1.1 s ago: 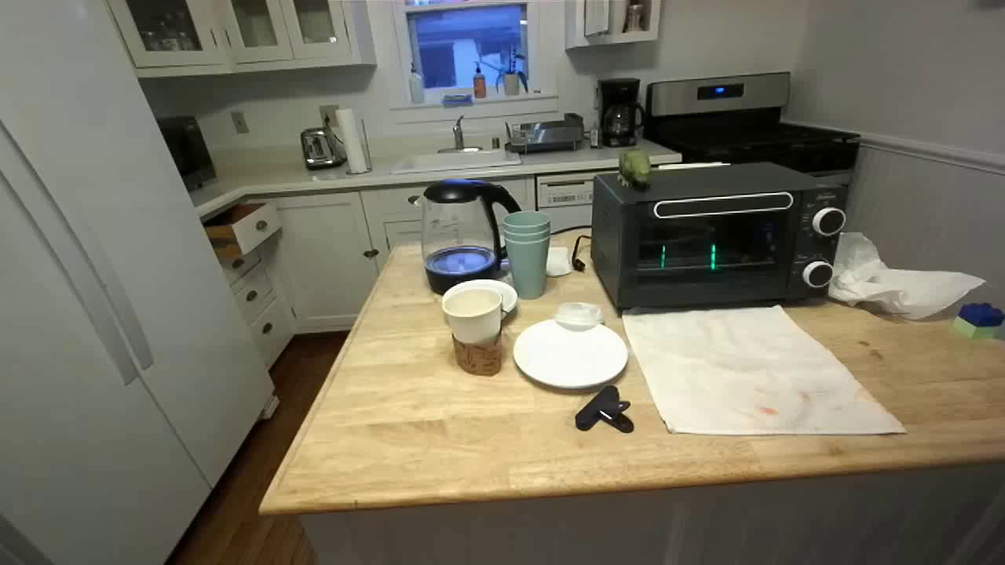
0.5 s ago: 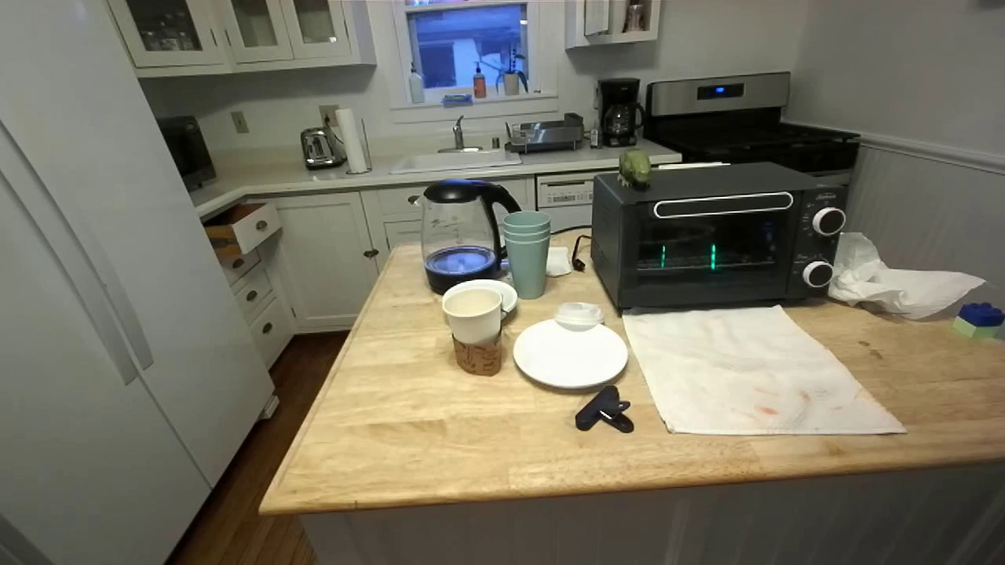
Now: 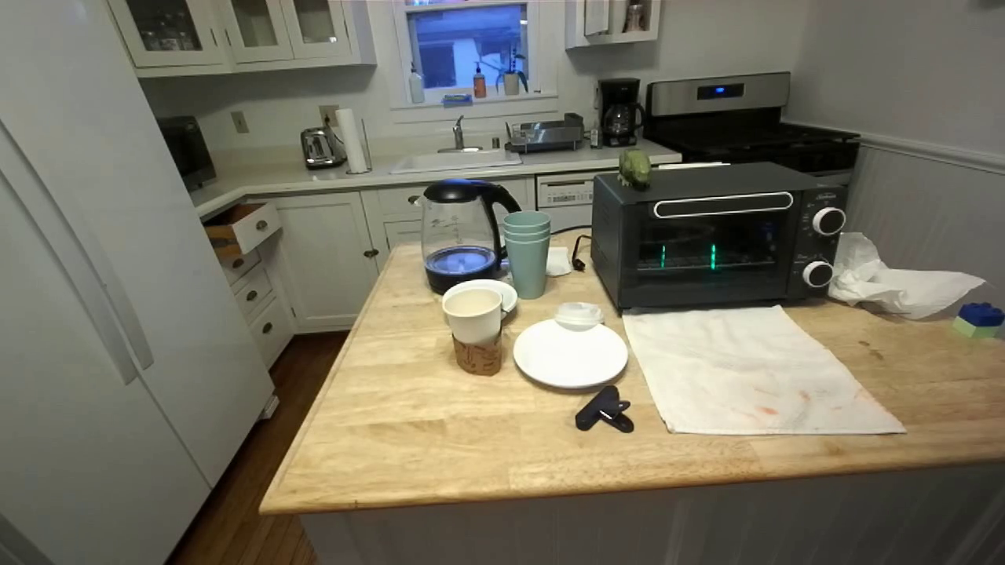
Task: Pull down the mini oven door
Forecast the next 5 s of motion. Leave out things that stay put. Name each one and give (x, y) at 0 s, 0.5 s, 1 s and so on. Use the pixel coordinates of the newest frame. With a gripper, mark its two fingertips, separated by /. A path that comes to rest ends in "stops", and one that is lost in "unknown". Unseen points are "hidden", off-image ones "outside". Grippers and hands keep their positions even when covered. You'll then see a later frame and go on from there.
gripper: outside (887, 105)/(947, 129) (832, 157)/(887, 181) (798, 191)/(842, 219) (796, 193)/(840, 220) (782, 192)/(824, 221) (770, 190)/(812, 218) (756, 188)/(799, 216) (749, 189)/(791, 216) (747, 196)/(786, 223) (741, 190)/(777, 218)

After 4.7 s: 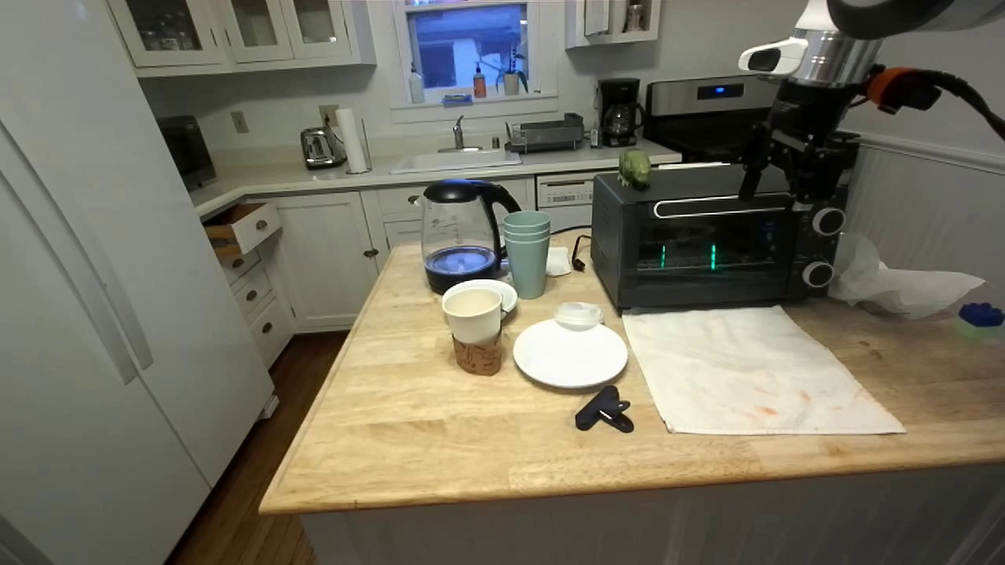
mini oven glass door: (711, 242) (711, 242) (711, 242) (714, 246) (716, 251) (721, 257) (721, 260) (723, 266) (727, 278) (732, 300) (736, 319)
gripper: (746, 197)/(784, 223) (738, 184)/(772, 213) (741, 196)/(774, 225) (744, 210)/(777, 236) (754, 227)/(788, 248) (761, 245)/(797, 265) (763, 248)/(797, 270) (765, 248)/(799, 273) (772, 243)/(809, 271) (778, 239)/(807, 267) (806, 231)/(807, 257)

